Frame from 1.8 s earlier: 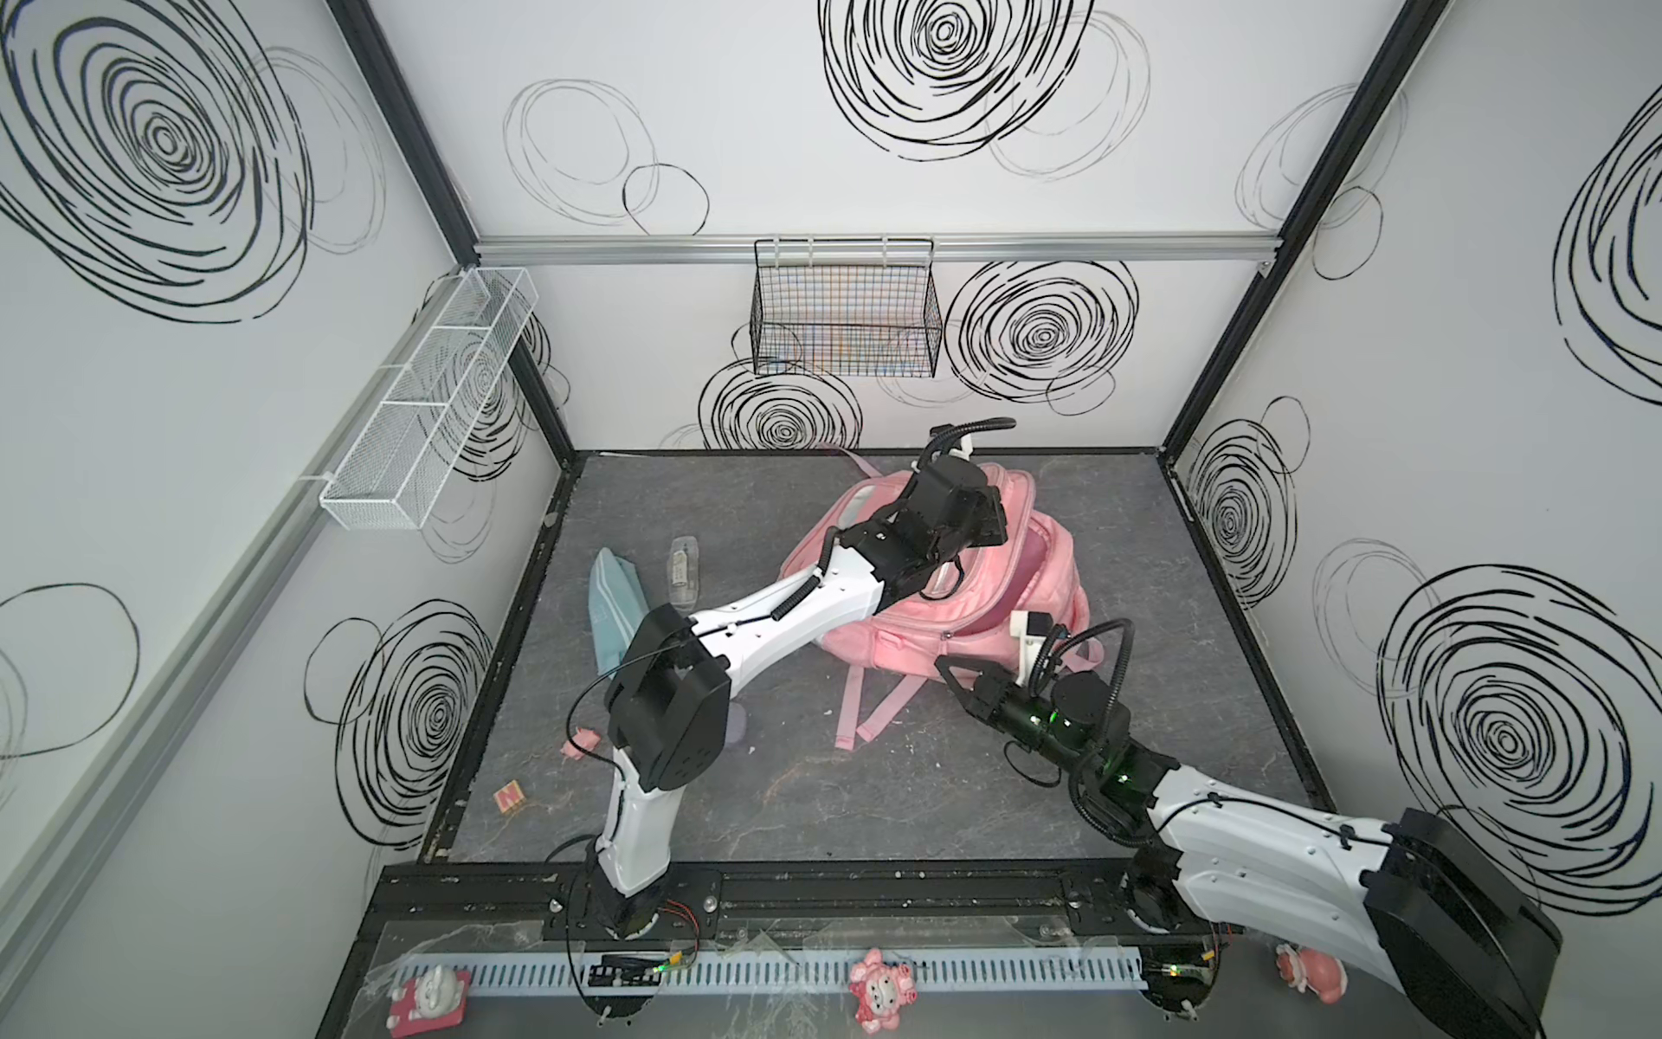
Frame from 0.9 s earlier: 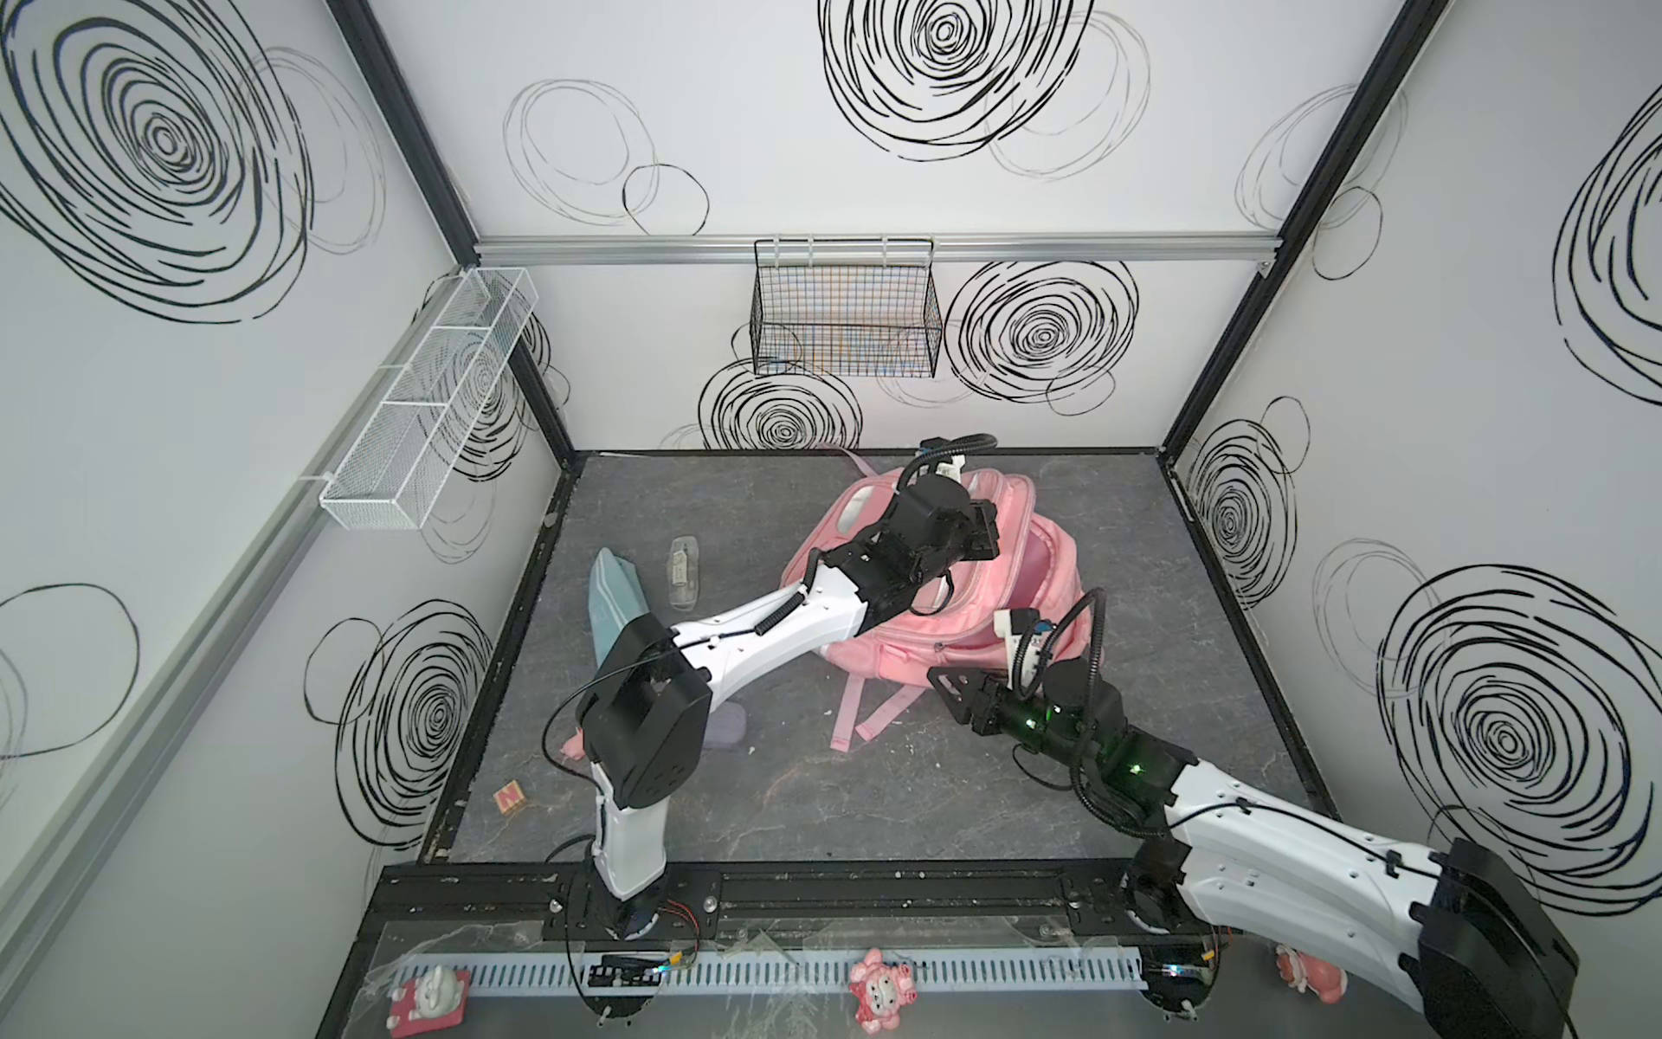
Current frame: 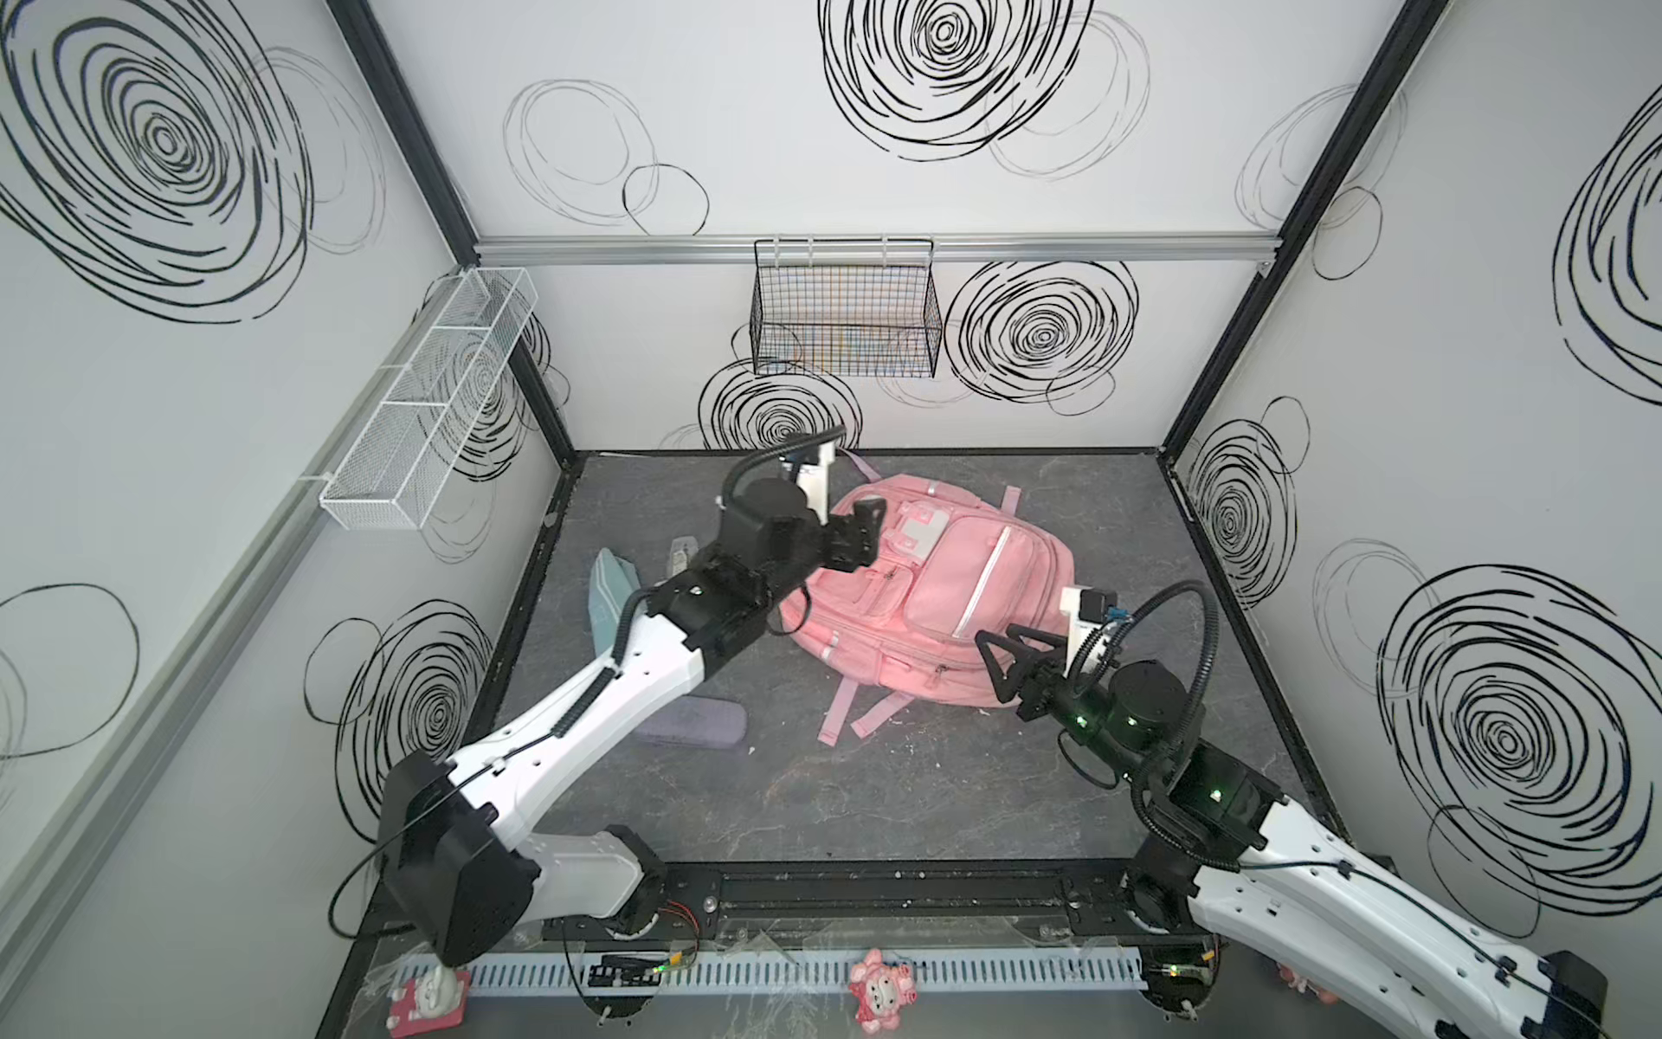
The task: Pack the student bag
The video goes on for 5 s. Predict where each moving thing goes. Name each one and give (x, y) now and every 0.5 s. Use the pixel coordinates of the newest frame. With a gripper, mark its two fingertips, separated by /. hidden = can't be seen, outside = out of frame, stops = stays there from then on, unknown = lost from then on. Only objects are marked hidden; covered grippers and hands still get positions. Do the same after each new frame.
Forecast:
pink backpack: (927, 590) (927, 590) (927, 590) (927, 590) (927, 590) (927, 590) (927, 590) (925, 581) (932, 590) (941, 603) (954, 614)
light blue fabric pouch: (618, 618) (618, 618) (736, 558) (854, 499) (932, 558) (1106, 555) (1215, 550) (1210, 549) (1157, 562) (1097, 580) (1064, 595)
robot's left gripper: (822, 497)/(875, 502) (613, 626)/(658, 607) (642, 612)/(642, 611) (827, 541)/(827, 541) (918, 621)/(918, 622) (929, 563)/(972, 592) (989, 607)/(1029, 641) (991, 619)/(993, 620) (963, 571)/(966, 572) (980, 606)/(983, 608) (997, 616)/(999, 617)
robot's right gripper: (973, 638)/(1000, 631) (932, 634)/(959, 623) (945, 623)/(974, 607) (950, 587)/(979, 565) (954, 558)/(960, 551) (1119, 529)/(1127, 531) (1248, 541)/(1258, 546) (1224, 538)/(1234, 542) (1152, 544)/(1161, 548) (1086, 574)/(1092, 578) (1069, 573)/(1074, 578)

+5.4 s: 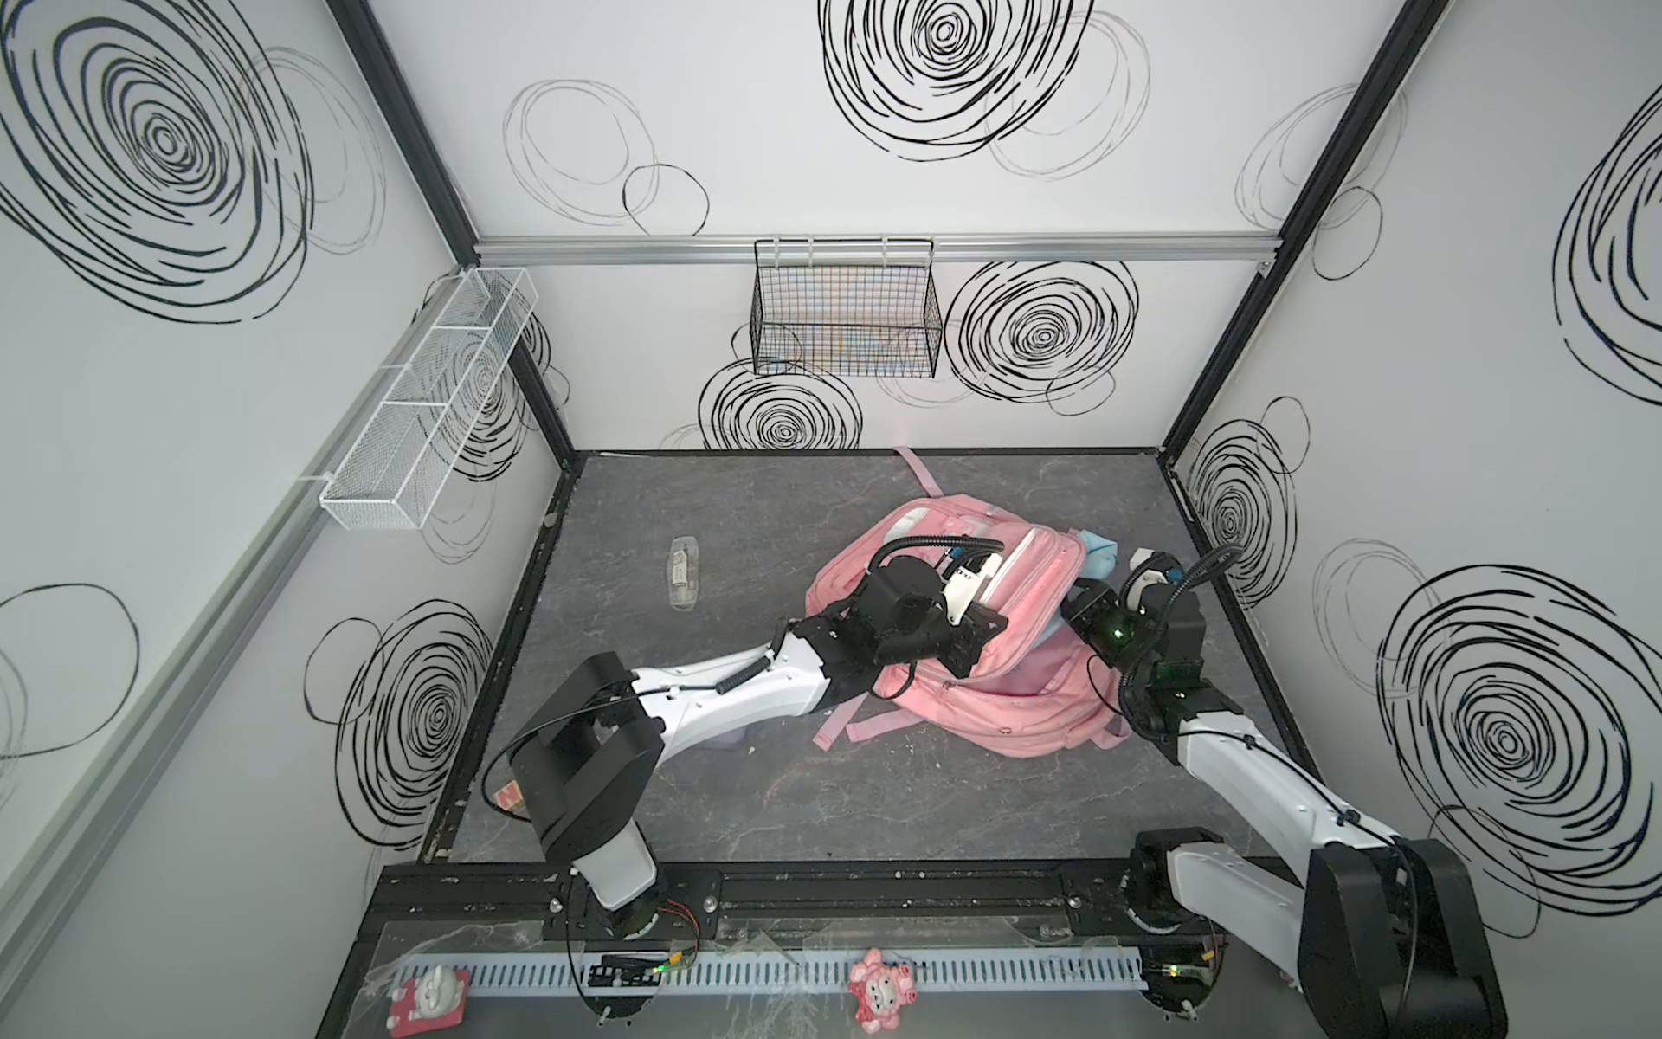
robot's left gripper: (1007, 622)/(1009, 624) (1008, 625)/(1010, 626) (1005, 618)/(1007, 620) (1006, 616)/(1008, 618) (1007, 617)/(1009, 619) (1007, 616)/(1009, 618) (1003, 607)/(1008, 612) (992, 551)/(1015, 570) (794, 492)/(827, 500) (667, 541)/(700, 530) (658, 558)/(694, 549)
robot's right gripper: (1054, 578)/(1058, 583) (1042, 578)/(1054, 595) (1057, 581)/(1076, 604) (1009, 602)/(1012, 605) (988, 598)/(990, 602) (1013, 576)/(1024, 602) (1061, 585)/(1075, 612) (1099, 556)/(1127, 578) (1022, 528)/(1061, 533) (875, 551)/(920, 539) (845, 577)/(886, 559)

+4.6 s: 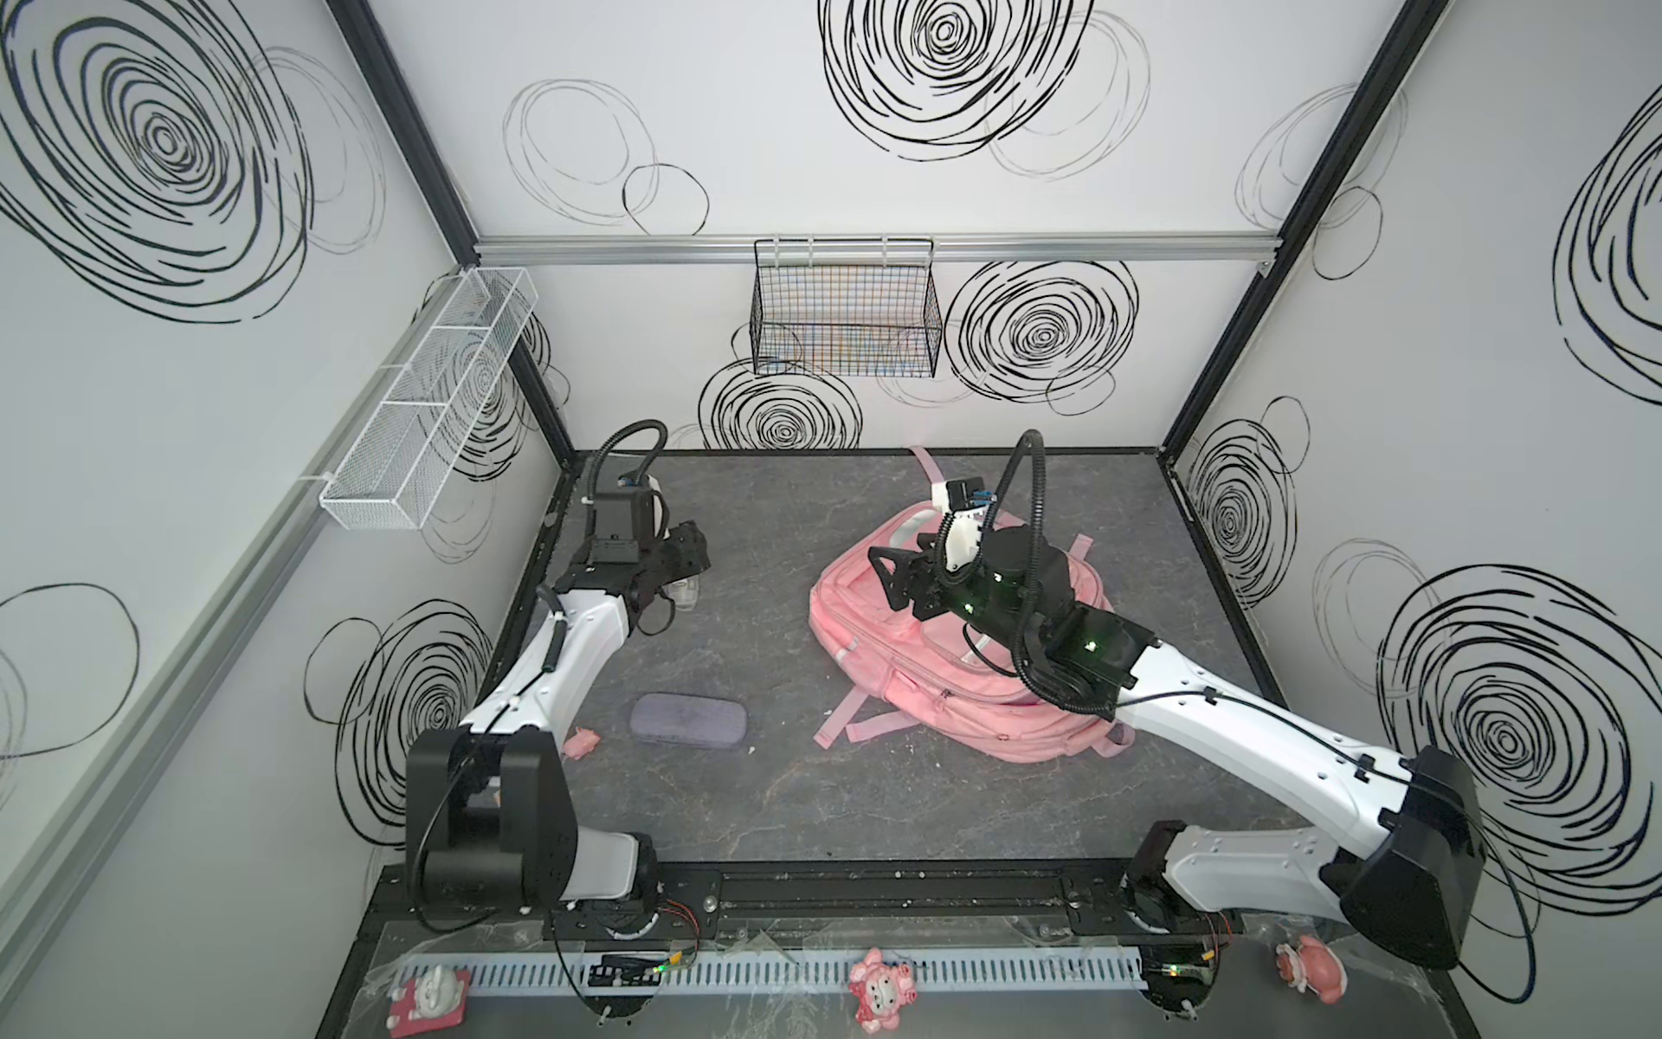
purple glasses case: (688, 720) (688, 720) (688, 720) (688, 720) (688, 720) (688, 720) (688, 724) (688, 725) (692, 729) (743, 668) (878, 606)
robot's left gripper: (670, 552)/(703, 541) (652, 562)/(688, 553) (647, 597)/(684, 585) (632, 569)/(670, 553) (609, 560)/(644, 541) (611, 559)/(645, 539) (615, 556)/(647, 536) (616, 559)/(648, 539) (616, 559)/(648, 539) (619, 559)/(651, 539) (682, 544)/(721, 538)
robot's right gripper: (868, 554)/(912, 541) (838, 585)/(876, 566) (824, 578)/(858, 559) (744, 680)/(769, 633) (698, 725)/(715, 667) (671, 734)/(686, 672) (669, 762)/(679, 703) (669, 763)/(678, 709) (677, 757)/(686, 718) (728, 700)/(745, 665) (858, 648)/(880, 616)

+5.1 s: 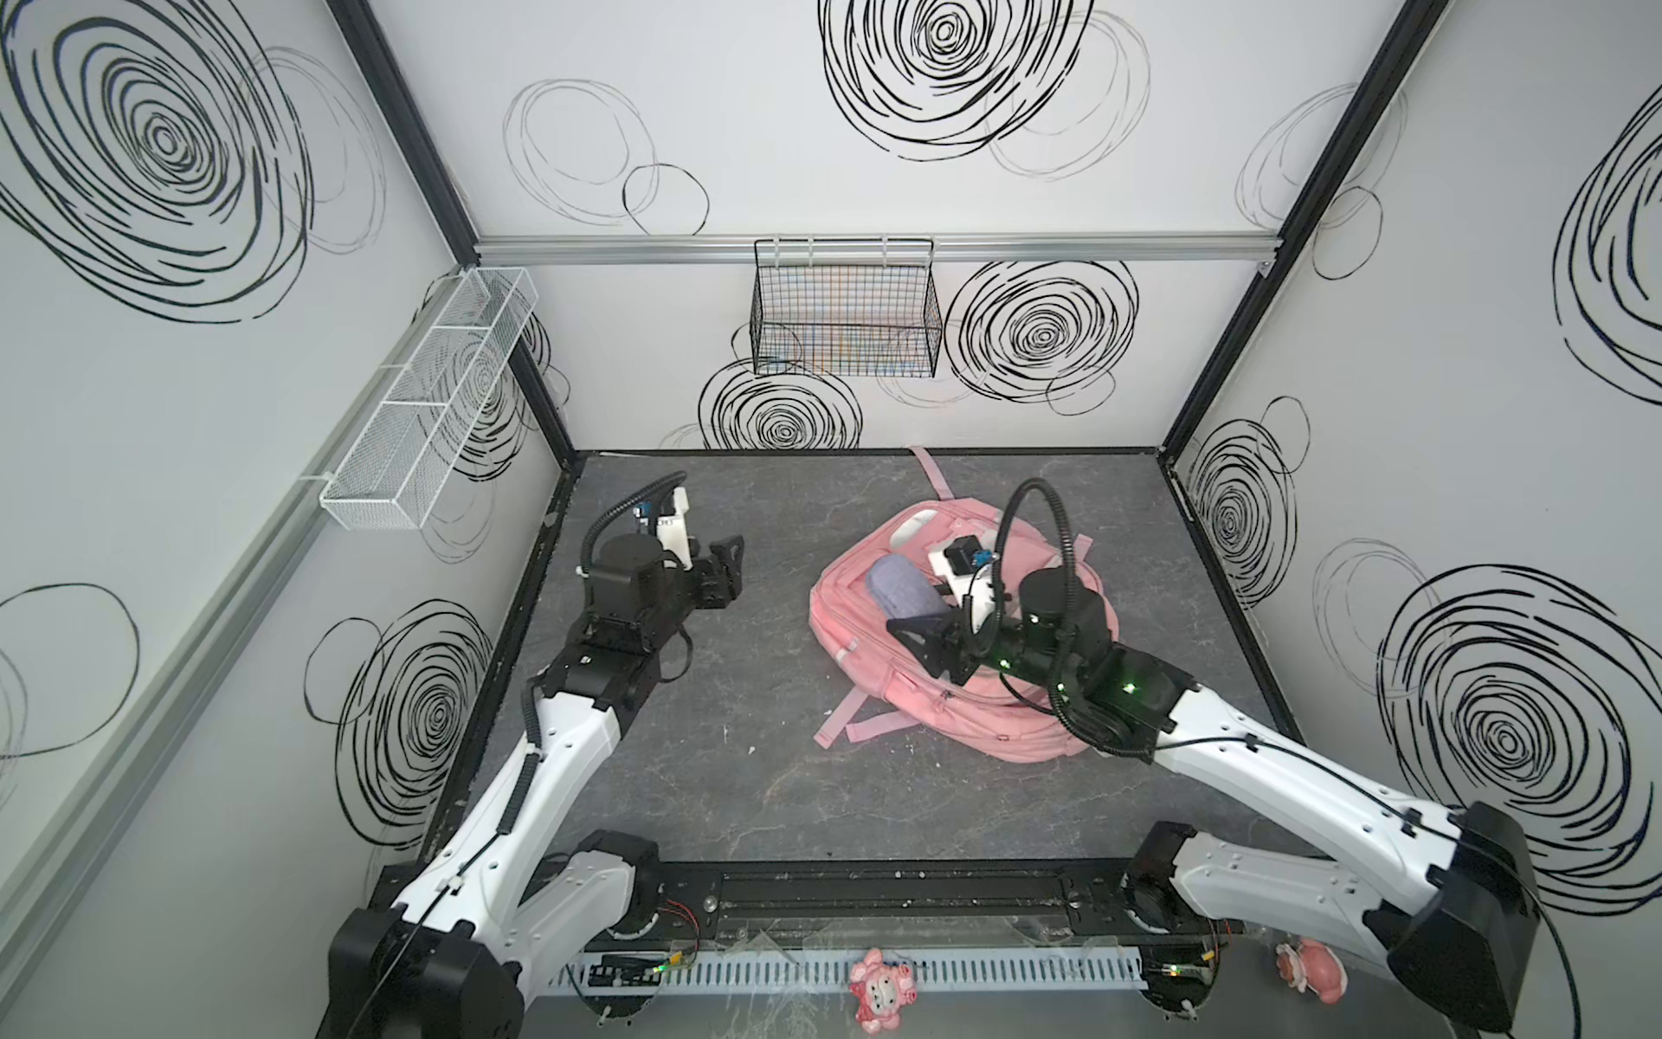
pink backpack: (966, 626) (966, 626) (966, 626) (961, 616) (950, 600) (945, 600) (945, 601) (944, 605) (940, 616) stops
purple glasses case: (909, 595) (1075, 564) (1186, 585) (1234, 598) (1206, 597) (1161, 592) (1136, 593) (1113, 600) (1070, 610) (1015, 642) (1004, 646)
robot's left gripper: (703, 543)/(744, 541) (870, 586)/(914, 620) (1009, 624)/(1056, 688) (1020, 621)/(1052, 665) (1009, 600)/(1010, 601) (977, 585)/(978, 586) stops
robot's right gripper: (892, 623)/(918, 596) (1043, 565)/(1080, 570) (1150, 577)/(1184, 602) (1189, 587)/(1221, 615) (1168, 583)/(1200, 609) (1120, 578)/(1151, 600) (1108, 580)/(1138, 600) (1083, 586)/(1111, 605) (1042, 594)/(1065, 614) (992, 604)/(1013, 626) (987, 590)/(1018, 623)

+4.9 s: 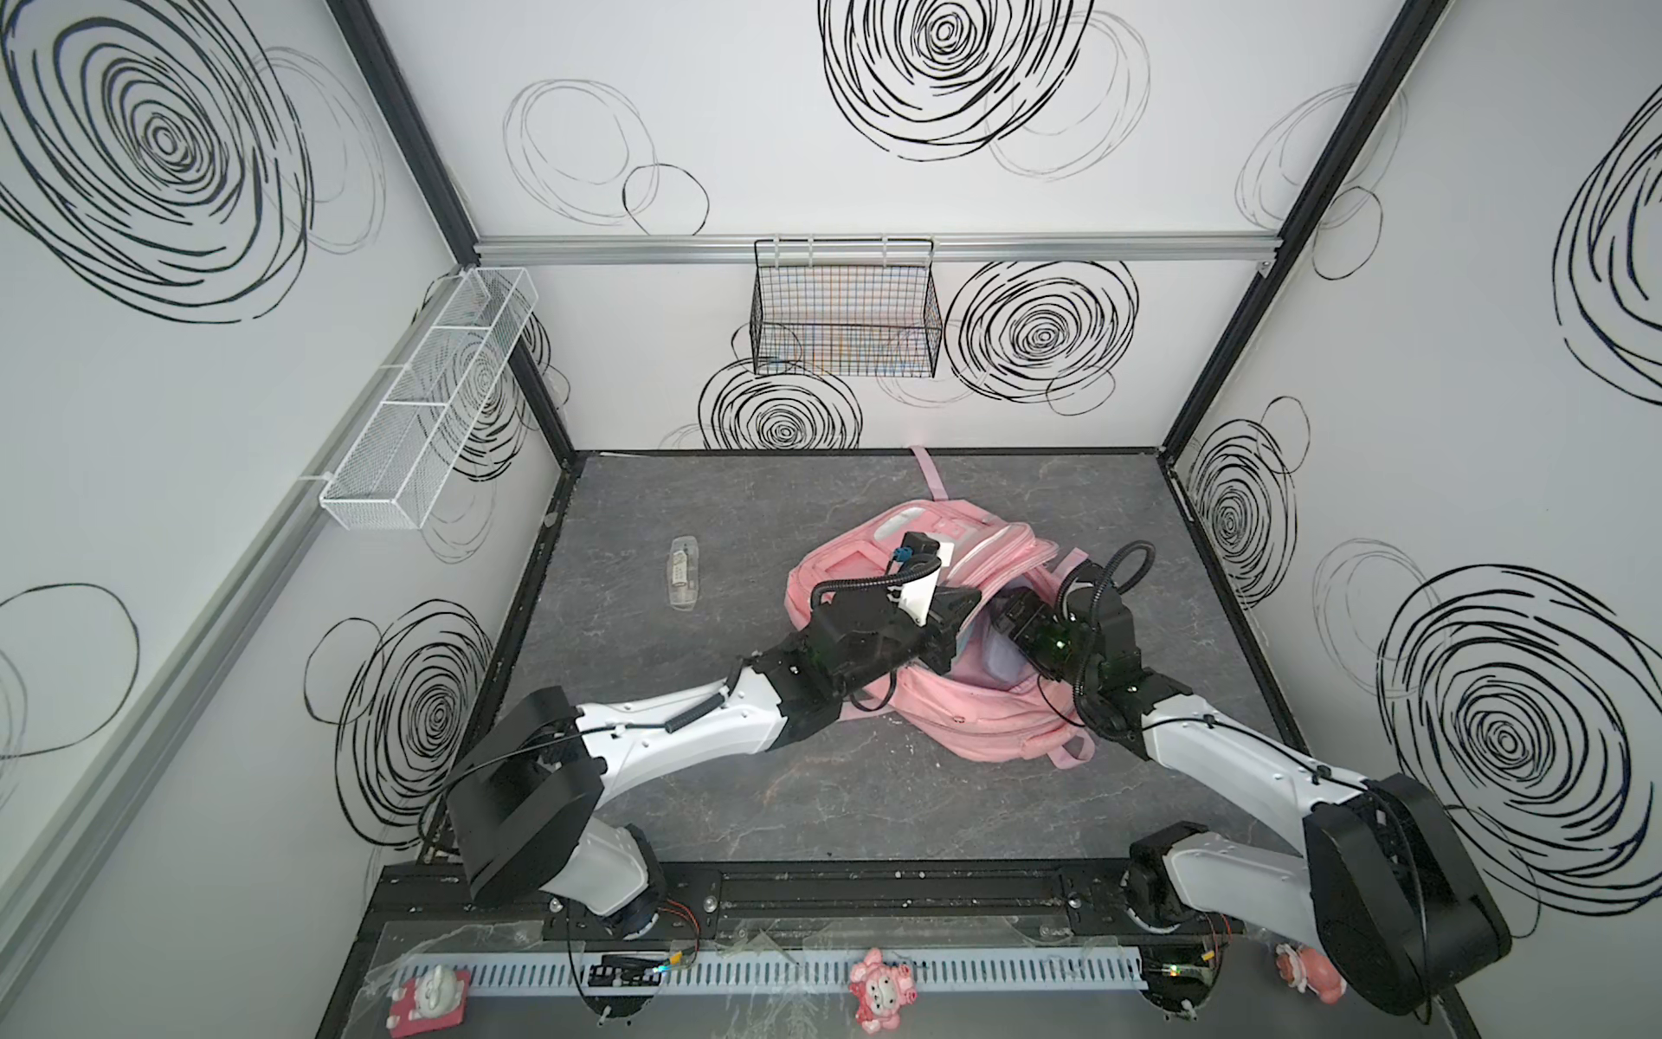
robot's left gripper: (980, 594)/(981, 594) (988, 574)/(988, 574) (939, 527)/(939, 527) (819, 548)/(819, 548) (779, 540)/(779, 540) (757, 541)/(757, 541) (755, 548)/(755, 548) (738, 548)/(738, 548) (736, 529)/(736, 529) (725, 536)/(725, 536) (718, 531)/(718, 531)
robot's right gripper: (986, 595)/(1013, 625) (1000, 587)/(1033, 620) (1038, 608)/(1068, 635) (1033, 620)/(1070, 637) (944, 642)/(988, 643) (879, 688)/(909, 688) (888, 696)/(910, 700) (889, 687)/(912, 696) (902, 688)/(904, 688) stops

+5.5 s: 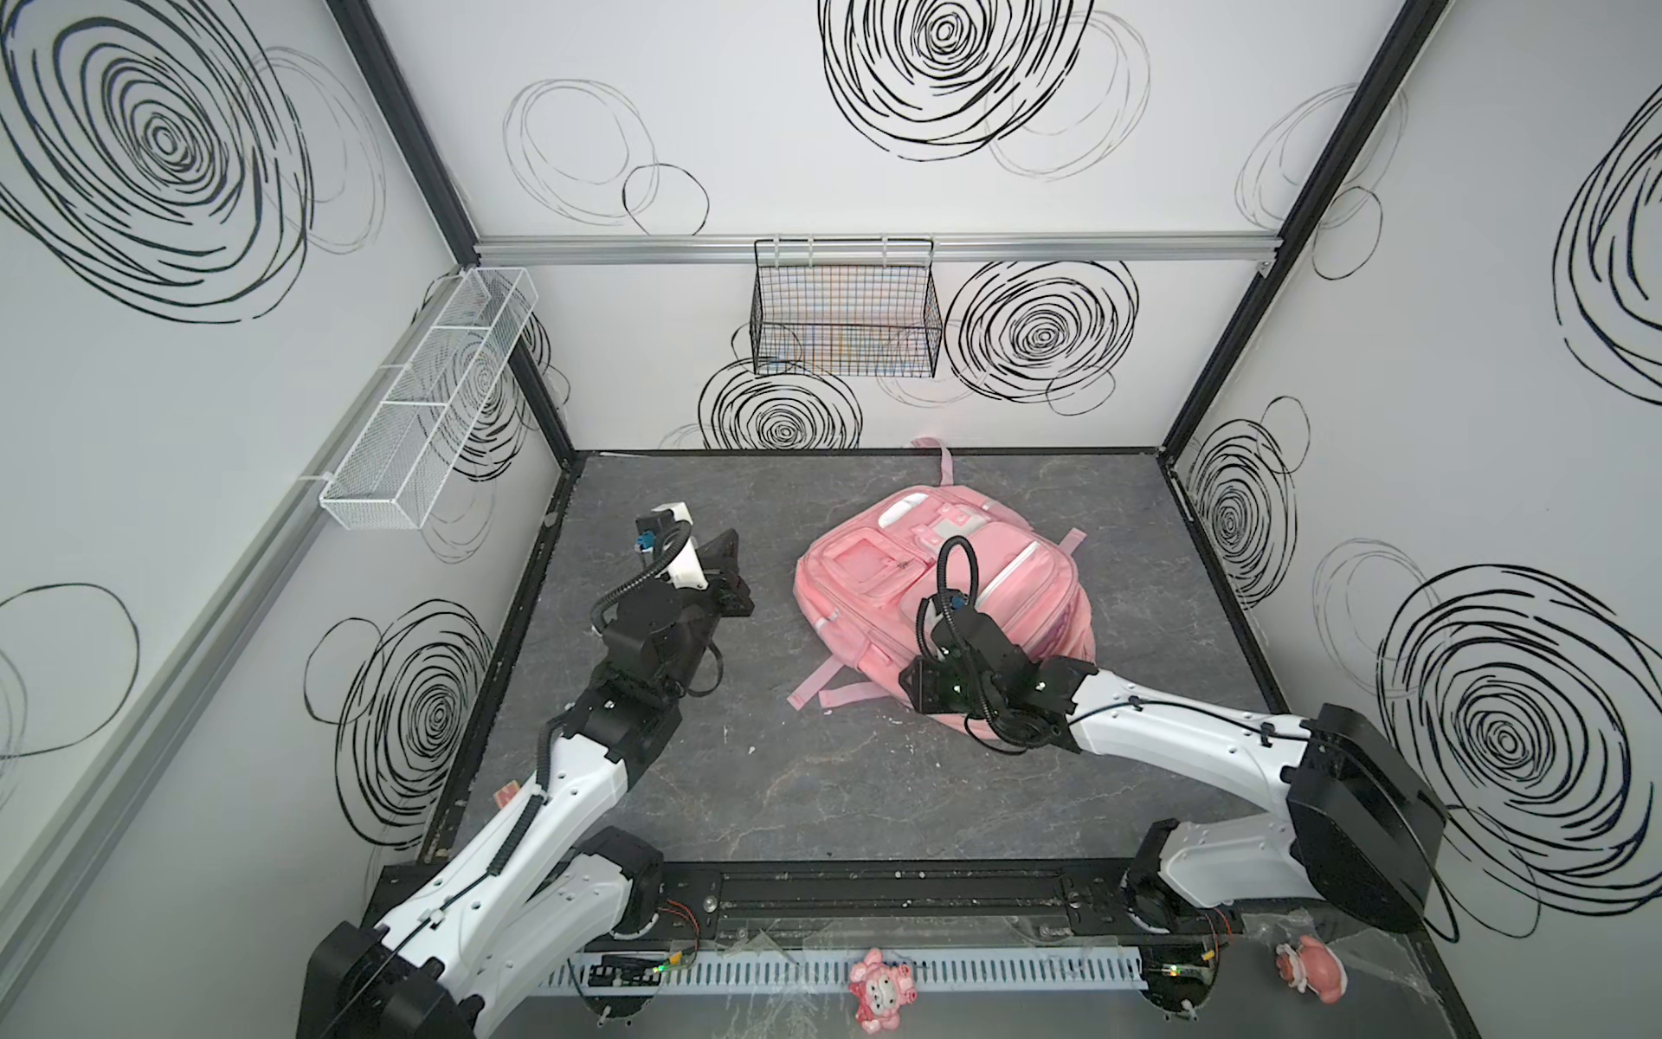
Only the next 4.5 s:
robot's left gripper: (735, 535)/(735, 535) (745, 540)/(745, 540) (739, 533)/(742, 533) (740, 539)/(744, 539) (739, 539)/(744, 539) (742, 542)/(749, 542) (854, 565)/(883, 609) (934, 629)/(934, 676) (938, 657)/(937, 659) (938, 648)/(938, 652)
robot's right gripper: (898, 678)/(914, 678) (906, 675)/(928, 674) (903, 661)/(931, 660) (905, 651)/(935, 650) (921, 660)/(935, 660) (930, 657)/(931, 657) (934, 660)/(936, 660) (938, 675)/(939, 675) (941, 680)/(942, 680) (951, 670)/(951, 670)

